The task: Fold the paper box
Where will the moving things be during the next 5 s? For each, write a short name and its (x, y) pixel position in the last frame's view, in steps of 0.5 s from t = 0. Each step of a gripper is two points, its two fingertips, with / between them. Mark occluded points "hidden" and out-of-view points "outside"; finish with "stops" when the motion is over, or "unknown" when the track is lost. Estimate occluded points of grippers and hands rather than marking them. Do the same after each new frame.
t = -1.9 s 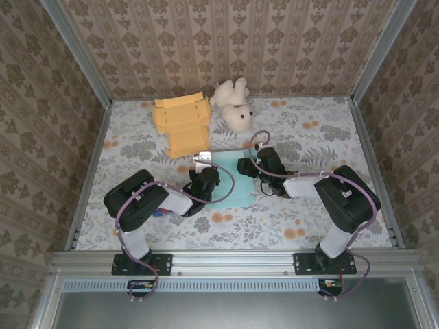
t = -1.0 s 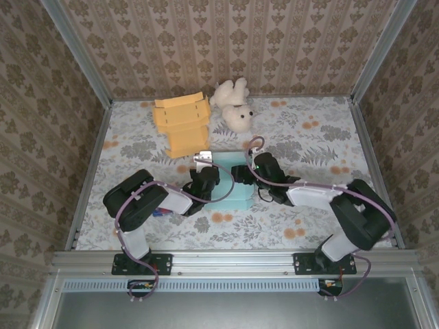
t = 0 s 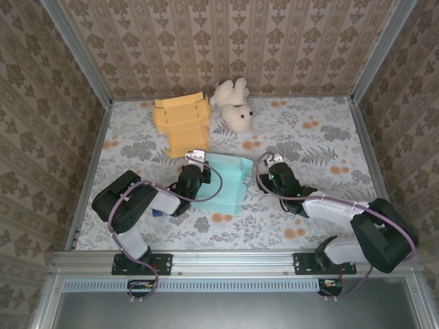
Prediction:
light blue paper box: (221, 183) (221, 184) (221, 183) (222, 183) (223, 182) (227, 182) (233, 181) (238, 181) (240, 182) (238, 183) (234, 184)
robot's left gripper: (203, 159)/(204, 159) (205, 159)/(205, 159) (205, 159)/(205, 159) (205, 159)/(206, 159) (205, 159)/(205, 159) (208, 162)/(209, 162) (210, 164)/(211, 164) (213, 164)/(214, 164) (212, 164)/(213, 164) (214, 164)/(215, 164) (209, 162)/(210, 162)
robot's right gripper: (260, 176)/(271, 173) (251, 173)/(261, 170) (247, 178)/(256, 174) (242, 177)/(248, 174) (237, 176)/(243, 174) (243, 170)/(248, 168) (254, 164)/(256, 164) (256, 162)/(262, 162) (253, 164)/(258, 164) (255, 167)/(266, 167) (252, 165)/(266, 163)

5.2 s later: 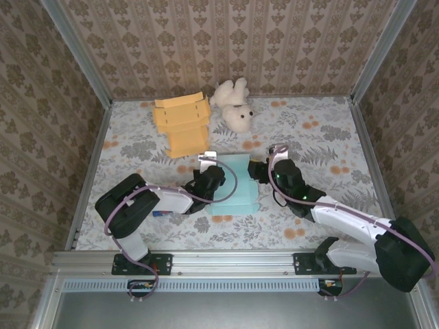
light blue paper box: (233, 184) (237, 186) (236, 185) (233, 184) (223, 185) (208, 191) (219, 190) (221, 187) (224, 184) stops
robot's left gripper: (210, 163)/(211, 163) (216, 164)/(217, 164) (217, 163)/(218, 164) (220, 153)/(221, 153) (234, 151)/(235, 152) (231, 173)/(231, 174) (243, 175)/(240, 178) (244, 165)/(242, 170) (222, 132)/(228, 143) (206, 150)/(217, 157) (215, 160)/(223, 166)
robot's right gripper: (252, 160)/(267, 159) (252, 162)/(266, 163) (253, 162)/(266, 163) (267, 148)/(283, 150) (298, 153)/(316, 158) (298, 154)/(316, 160) (299, 155)/(317, 161) (299, 155)/(317, 161) (288, 157)/(306, 160) (270, 162)/(287, 161) (270, 162)/(286, 161)

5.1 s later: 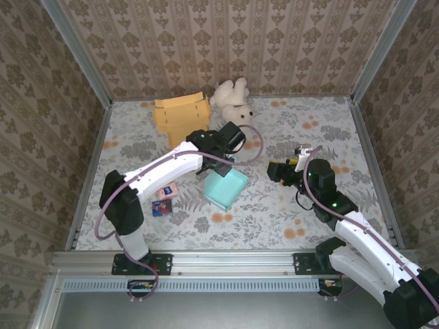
light blue paper box: (224, 185) (223, 186) (224, 187) (225, 193) (226, 200) (227, 207) (225, 210) (225, 204) stops
robot's left gripper: (218, 162)/(222, 165) (225, 161)/(226, 161) (221, 167)/(221, 167) (222, 178)/(222, 178) (223, 185)/(223, 185) (226, 190)/(226, 190) (226, 188)/(226, 188) (202, 136)/(213, 157) (178, 151)/(200, 146) (194, 174)/(213, 164) (204, 181)/(221, 173)
robot's right gripper: (270, 162)/(286, 161) (261, 165)/(275, 160) (249, 174)/(257, 166) (241, 187)/(246, 177) (239, 194)/(242, 185) (239, 196)/(240, 190) (238, 196)/(238, 195) (240, 191)/(240, 190) stops

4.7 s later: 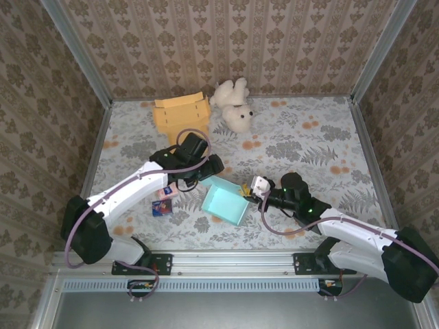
light blue paper box: (225, 201) (226, 200) (225, 202) (224, 202) (222, 203) (219, 204) (216, 204) (220, 201) (224, 199) stops
robot's left gripper: (199, 178)/(218, 168) (205, 182)/(220, 174) (205, 188)/(218, 182) (199, 192)/(211, 185) (195, 196)/(209, 189) (189, 200)/(205, 192) (181, 202)/(201, 192) (184, 207)/(202, 199) (188, 206)/(205, 196) (181, 206)/(202, 193) (187, 205)/(206, 192)
robot's right gripper: (240, 190)/(240, 190) (240, 192)/(242, 187) (242, 198)/(247, 187) (253, 192)/(264, 181) (245, 194)/(263, 194) (235, 203)/(254, 204) (233, 199)/(251, 199) (236, 191)/(255, 191) (230, 196)/(246, 195) stops

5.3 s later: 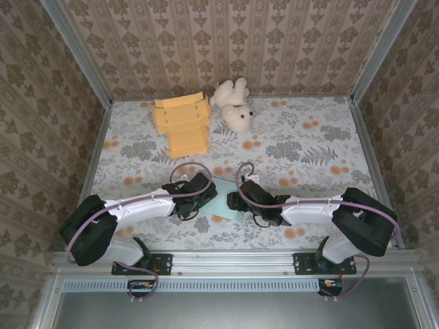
robot's left gripper: (190, 206)/(209, 192) (193, 206)/(210, 193) (197, 207)/(212, 196) (197, 206)/(211, 195) (189, 206)/(207, 195) (180, 199)/(200, 189) (187, 199)/(205, 187) (192, 201)/(208, 189) (196, 200)/(210, 188) stops
robot's right gripper: (231, 197)/(245, 196) (231, 197)/(244, 196) (230, 196)/(243, 196) (230, 196)/(243, 196) (231, 196)/(244, 195) (233, 192)/(246, 190) (228, 192)/(240, 188) (228, 192)/(239, 188) (229, 192)/(240, 188) (230, 191)/(242, 188) (235, 197)/(248, 193)

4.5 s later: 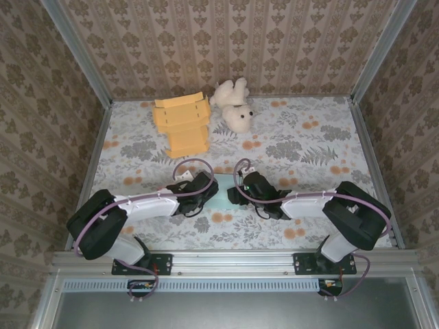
light blue paper box: (223, 192) (222, 191) (222, 190) (222, 189) (222, 189) (222, 189) (222, 188) (222, 185) (222, 180) (221, 176) (222, 180)
robot's left gripper: (196, 198)/(210, 187) (197, 197)/(210, 186) (198, 197)/(211, 186) (198, 196)/(211, 186) (198, 196)/(211, 186) (198, 196)/(211, 185) (199, 196)/(211, 185) (200, 194)/(212, 183) (201, 191)/(213, 181) (201, 188)/(213, 178) (202, 195)/(217, 186)
robot's right gripper: (230, 191)/(242, 188) (235, 197)/(248, 193) (236, 201)/(248, 198) (233, 207)/(243, 205) (234, 207)/(242, 205) (234, 208)/(242, 206) (235, 206)/(242, 204) (236, 202)/(244, 199) (235, 196)/(244, 191) (235, 188)/(244, 184) (240, 180)/(248, 178)

